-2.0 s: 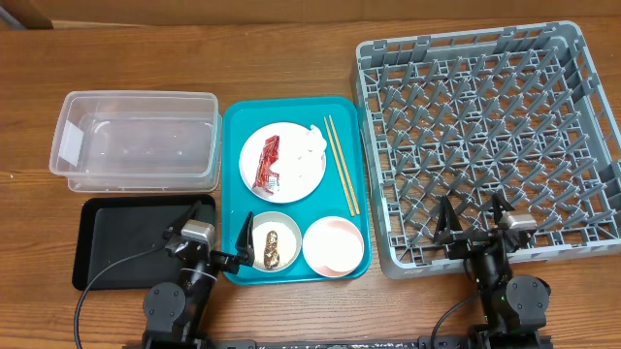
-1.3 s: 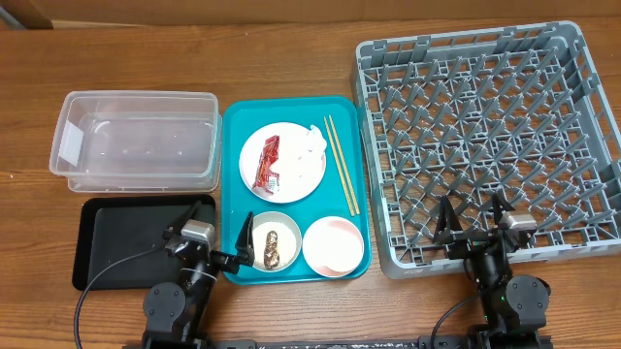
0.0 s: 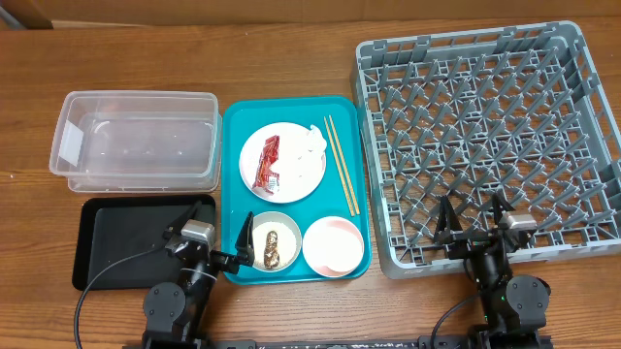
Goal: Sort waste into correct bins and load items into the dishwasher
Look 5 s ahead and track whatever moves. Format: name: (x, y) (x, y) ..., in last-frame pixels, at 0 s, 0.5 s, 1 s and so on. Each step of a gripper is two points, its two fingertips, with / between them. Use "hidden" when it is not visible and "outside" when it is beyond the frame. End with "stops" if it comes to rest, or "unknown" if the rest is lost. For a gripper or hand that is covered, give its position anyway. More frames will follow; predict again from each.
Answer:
white cup: (341, 249) (341, 249) (341, 249) (341, 249) (341, 249) (341, 249) (341, 249) (341, 249) (329, 222) (310, 178) (317, 180)
robot's left gripper: (200, 202)/(249, 214) (200, 202)/(249, 214) (201, 202)/(250, 214) (215, 200)/(261, 217) (214, 204)/(261, 229) (245, 174)/(284, 192) (269, 227)/(307, 232) (317, 226)/(341, 233) (328, 241)/(328, 241) (293, 179)/(293, 179) (305, 181)/(305, 181)
robot's right gripper: (444, 197)/(493, 193) (444, 197)/(493, 193) (444, 197)/(493, 193) (421, 209)/(463, 194) (430, 215)/(470, 191) (416, 177)/(453, 174) (408, 173)/(443, 172) (408, 175)/(442, 174) (408, 176)/(442, 176) (401, 181)/(428, 177) (336, 199)/(353, 170)

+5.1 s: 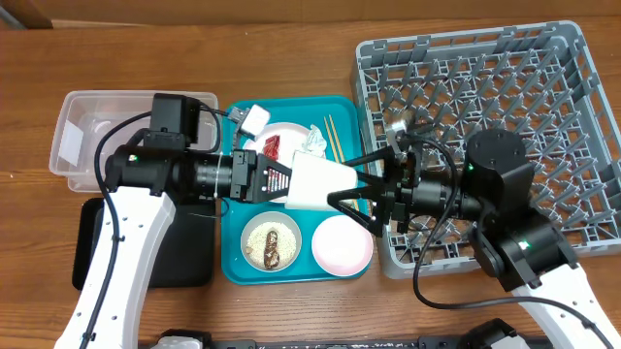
white cup: (320, 182) (315, 192) (384, 180) (437, 207) (435, 220) (432, 216) (432, 233) (417, 239) stops
robot's left gripper: (308, 183)/(308, 183) (312, 185)/(314, 184) (275, 174)/(285, 162) (260, 182)/(282, 169) (252, 190)/(279, 175) (250, 192)/(278, 177) (250, 194)/(278, 179) (250, 196)/(278, 180) (280, 206)/(312, 213) (270, 229)/(307, 234) (284, 228)/(312, 230)
robot's right gripper: (330, 199)/(343, 168) (326, 206)/(330, 185) (389, 191)/(407, 184) (433, 211)/(460, 220) (424, 226)/(450, 234) (426, 221)/(454, 228) (426, 235)/(454, 243) (401, 220)/(452, 232) (398, 154)/(440, 164) (392, 162)/(433, 171) (375, 169)/(417, 175)

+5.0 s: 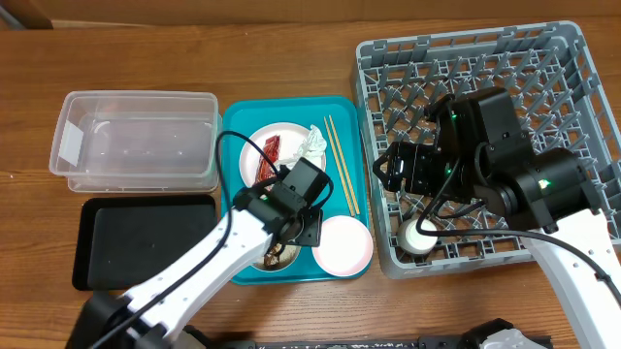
grey bowl: (271, 241) (267, 241) (257, 240) (236, 237) (208, 232) (193, 224) (185, 214) (181, 206) (197, 204) (244, 198) (279, 188)
white rice: (271, 244) (267, 245) (257, 244) (232, 242) (199, 242) (183, 242) (178, 244) stops
brown food scrap: (272, 249) (269, 250) hidden hidden (180, 240) (172, 239) (157, 237) (146, 235) stops
robot's left gripper: (284, 228)/(312, 230) (285, 231)/(297, 230) (282, 239)/(283, 239) (263, 237)/(264, 237) (202, 217)/(202, 217) (192, 205)/(192, 205) (181, 199)/(181, 199) (180, 195)/(180, 195) (199, 196)/(198, 196) (251, 187)/(251, 187) (284, 194)/(284, 194)

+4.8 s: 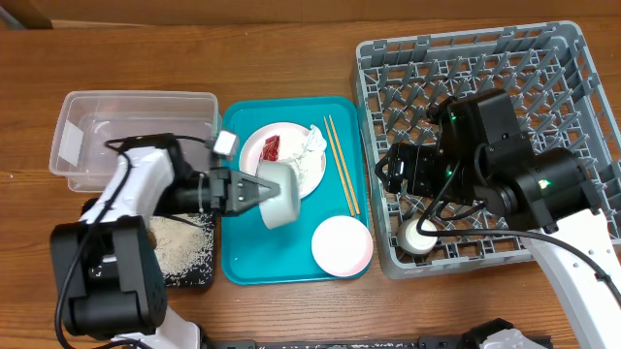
grey bowl: (278, 194) (280, 180) (258, 166) (257, 215) (258, 235) stops
red wrapper: (267, 165) (267, 165) (267, 165) hidden (267, 165) (267, 165) (267, 165) (230, 125) (191, 130) (174, 146) (173, 145)
robot's left gripper: (281, 189)/(281, 189) (281, 167)/(281, 167) (263, 160)/(263, 160) (287, 230)/(287, 230) (276, 240)/(290, 239) (253, 173)/(289, 171) (251, 177)/(267, 178) (235, 151)/(235, 151) (163, 146)/(182, 138) (260, 127)/(294, 131) (296, 167)/(309, 173)

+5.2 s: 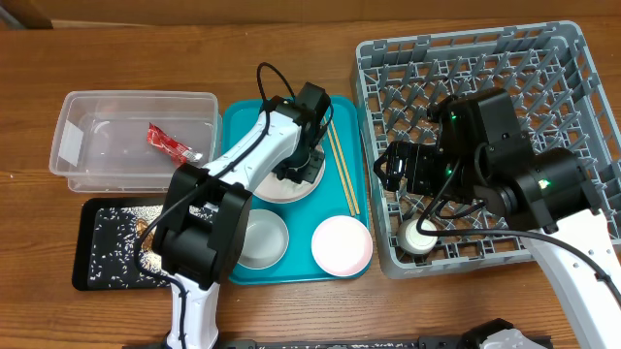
crumpled white napkin: (301, 160) (236, 149) (186, 149) (193, 152) stops
robot's left gripper: (296, 179)/(296, 179) (211, 119)/(212, 119) (158, 147)/(209, 135) (168, 177)/(230, 171) (169, 150)/(231, 145) (185, 129)/(243, 134) (187, 190)/(241, 199) (195, 202)/(245, 210) stops
robot's right gripper: (376, 168)/(424, 176) (376, 169)/(424, 177) (376, 169)/(425, 177) (376, 170)/(425, 177) (376, 170)/(425, 177) (376, 170)/(425, 177) (376, 170)/(425, 177) (376, 170)/(425, 177) (376, 170)/(425, 177) (369, 155)/(415, 162) (309, 238)/(335, 235)

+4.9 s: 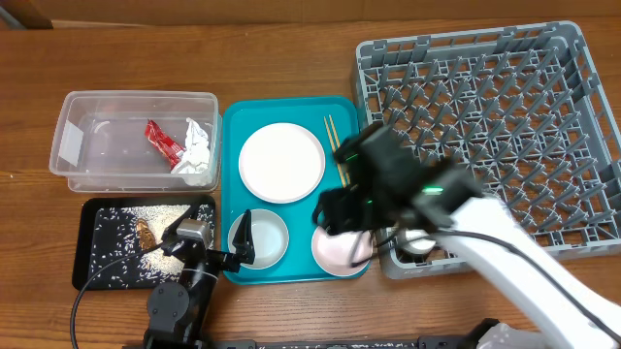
pink bowl: (342, 245) (342, 245) (342, 245) (336, 246) (321, 246) (321, 246) (320, 243) (318, 232) (345, 204) (415, 151) (486, 99)
robot's right gripper: (314, 226)/(341, 222) (308, 247)/(331, 248) (300, 248)/(315, 248) (292, 247)/(310, 249) (295, 243)/(315, 244) (341, 227)/(357, 226) (339, 235)/(357, 230) (345, 243)/(346, 243) (382, 164)/(382, 164) (512, 108)/(512, 109) (494, 117)/(494, 118)

